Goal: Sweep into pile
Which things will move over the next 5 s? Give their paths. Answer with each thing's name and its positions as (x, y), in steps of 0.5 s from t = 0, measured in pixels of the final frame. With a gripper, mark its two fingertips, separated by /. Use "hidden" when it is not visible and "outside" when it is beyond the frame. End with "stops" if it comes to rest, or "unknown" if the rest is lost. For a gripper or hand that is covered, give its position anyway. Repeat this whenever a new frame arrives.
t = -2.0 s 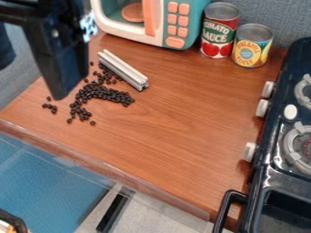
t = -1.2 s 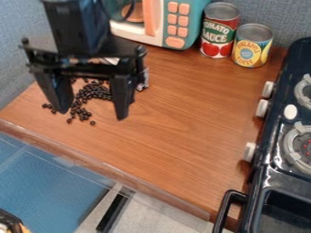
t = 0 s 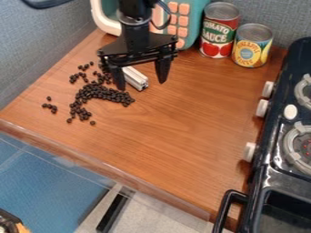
silver aluminum bar: (123, 70) (123, 70) (123, 70) (123, 70) (123, 70) (123, 70) (123, 70) (122, 70) (123, 67) (121, 67) (112, 74)
black robot gripper: (121, 90)/(162, 83) (130, 80)/(164, 73) (129, 72)/(159, 66) (126, 72)/(155, 65) (119, 72)/(147, 67) (114, 72)/(142, 65) (112, 76)/(137, 71) (115, 79)/(133, 73) (121, 77)/(133, 70) (119, 77)/(129, 70) (111, 86)/(121, 77)

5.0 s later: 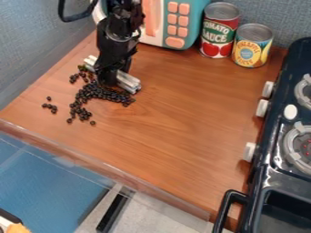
silver aluminum bar: (112, 74) (104, 82) (99, 87) (99, 84) (108, 67) (118, 52) (111, 51) (106, 62) (103, 72) (99, 77) (95, 76)
dark coffee beans: (92, 94) (89, 98) (87, 101) stops
black robot gripper: (111, 86)/(121, 77) (104, 94)/(114, 84) (99, 99)/(109, 89) (99, 96)/(108, 86) (109, 78)/(118, 68) (120, 63)/(128, 54) (113, 60)/(121, 51) (108, 72)/(116, 62) (105, 82)/(113, 72) (101, 87)/(109, 77) (97, 88)/(105, 77)

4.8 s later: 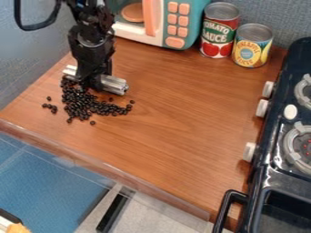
silver aluminum bar: (95, 80) (95, 71) (93, 62) (91, 57) (94, 62) (91, 76) (87, 81) (87, 82) (85, 84) (82, 87) (82, 84)
black robot gripper: (98, 91)/(105, 80) (97, 82)/(105, 71) (95, 74)/(103, 63) (94, 70)/(101, 58) (98, 74)/(104, 63) (94, 88)/(101, 77) (90, 93)/(98, 82) (90, 95)/(97, 83) (88, 96)/(95, 85) (86, 99)/(93, 88) (86, 95)/(93, 84)

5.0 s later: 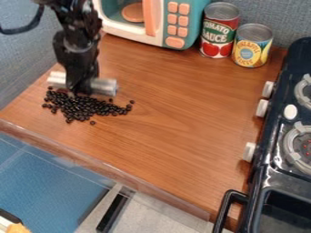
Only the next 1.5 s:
silver aluminum bar: (82, 84) (85, 58) (86, 65) (86, 75)
black robot gripper: (86, 95)/(93, 84) (89, 71)/(95, 59) (91, 76)/(97, 65) (91, 86)/(96, 75)

